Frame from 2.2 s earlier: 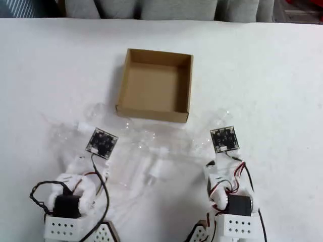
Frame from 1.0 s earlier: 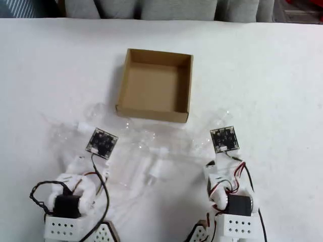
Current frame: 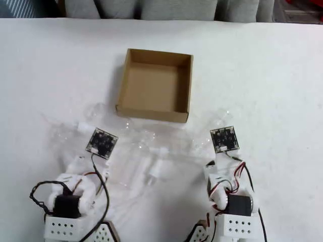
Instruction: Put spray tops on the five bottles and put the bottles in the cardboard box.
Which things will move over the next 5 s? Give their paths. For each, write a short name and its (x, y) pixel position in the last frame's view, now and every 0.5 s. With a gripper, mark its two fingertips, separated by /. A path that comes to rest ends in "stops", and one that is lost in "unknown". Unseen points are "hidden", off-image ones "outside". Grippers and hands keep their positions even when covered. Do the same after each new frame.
left gripper: (104, 154)/(98, 152) (104, 153)/(98, 151) (103, 142)/(96, 140) (94, 137)/(87, 136) (97, 151)/(90, 150) (103, 170)/(97, 169) (104, 159)/(96, 157) (103, 140)/(93, 138) (92, 135)/(70, 136) (90, 139)/(65, 140) (89, 143)/(60, 144)

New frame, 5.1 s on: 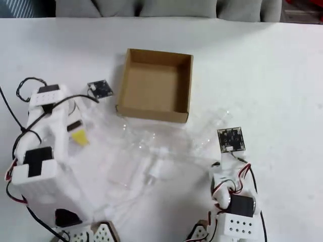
clear plastic bottle: (66, 146) (65, 145) (60, 142) (55, 139) stops
white spray top with tube: (84, 128) (83, 125) (81, 119) (80, 115) stops
left gripper: (89, 144)/(59, 145) (87, 138)/(57, 143) (76, 129)/(49, 138) (65, 124)/(42, 135) (63, 122)/(41, 134) stops
right gripper: (218, 162)/(224, 162) (218, 162)/(224, 162) (218, 159)/(224, 159) (210, 158)/(216, 156) (195, 152)/(202, 149) (211, 138)/(219, 137) (198, 137)/(211, 134) (165, 159)/(181, 151) (145, 173)/(164, 161) (148, 174)/(162, 165) (157, 173)/(169, 167)

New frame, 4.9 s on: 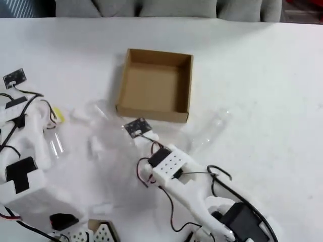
right gripper: (150, 175)/(161, 168) (188, 165)/(199, 161) (225, 154)/(236, 154) (253, 162)/(265, 165) (276, 184)/(287, 188) (286, 181)/(296, 188) (286, 176)/(295, 182) (286, 171)/(295, 177) (286, 166)/(295, 171) (278, 155)/(288, 161) (241, 127)/(252, 129)

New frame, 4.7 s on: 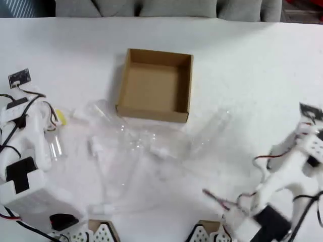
clear plastic bottle: (54, 140) (57, 129) (64, 106) (71, 83) (100, 101) (107, 112) (110, 121) stops
white spray top with tube: hidden hidden hidden (187, 114) (194, 95) (204, 57) (148, 52) (135, 51) (133, 44) (138, 42) (140, 43)
left gripper: (65, 124)/(42, 132) (69, 115)/(46, 121) (77, 95)/(54, 99) (86, 75)/(62, 76) (114, 87)/(92, 86) (128, 98)/(101, 94) (133, 104)/(106, 99) (134, 107)/(108, 100) stops
right gripper: (276, 150)/(285, 156) (230, 125)/(242, 127) (204, 121)/(218, 120) (178, 116)/(193, 114) (185, 95)/(202, 93) (192, 52)/(216, 51) (134, 50)/(158, 44) (122, 49)/(145, 42) (119, 42)/(144, 35) (125, 40)/(149, 33) (127, 41)/(151, 34)

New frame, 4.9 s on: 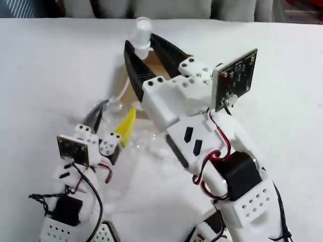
white spray top with tube: (140, 43) (139, 45) (134, 45) (128, 59) (122, 72) (119, 81) (118, 91) (118, 97) (118, 100) stops
right gripper: (127, 40)/(151, 34) (126, 43)/(149, 36) (121, 44)/(142, 38) (116, 58)/(136, 52) (111, 72)/(130, 65) (108, 82)/(125, 76) (112, 95)/(128, 88) (137, 101)/(147, 96) (145, 102)/(152, 99) (130, 96)/(136, 94) (149, 101)/(155, 100)

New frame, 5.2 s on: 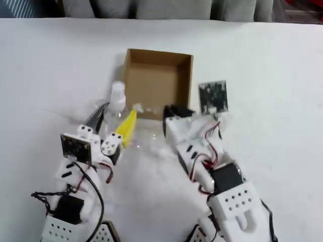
clear plastic bottle: (113, 126) (114, 107) (128, 81) (141, 95) (139, 106) (133, 98) (135, 96) (137, 101) (138, 107) (134, 102) (132, 83)
white spray top with tube: (118, 99) (114, 79) (119, 45) (136, 56) (134, 70) (123, 70) (131, 65) (132, 70) (127, 82) (117, 84) (120, 58)
left gripper: (135, 110)/(110, 102) (134, 91)/(106, 87) (143, 59)/(114, 63) (159, 75)/(127, 76) (159, 89)/(125, 87) (151, 80)/(115, 78) (154, 79)/(122, 79) (155, 85)/(124, 85) (153, 93)/(121, 93) (148, 88)/(111, 90) (145, 67)/(116, 69)
right gripper: (166, 106)/(172, 105) (169, 117)/(174, 116) (140, 131)/(144, 129) (140, 133)/(143, 130) (146, 130)/(151, 126) (143, 134)/(148, 131) (136, 139)/(139, 136) (135, 138)/(139, 135) (139, 137)/(143, 133) (143, 138)/(147, 135) (177, 131)/(182, 129)

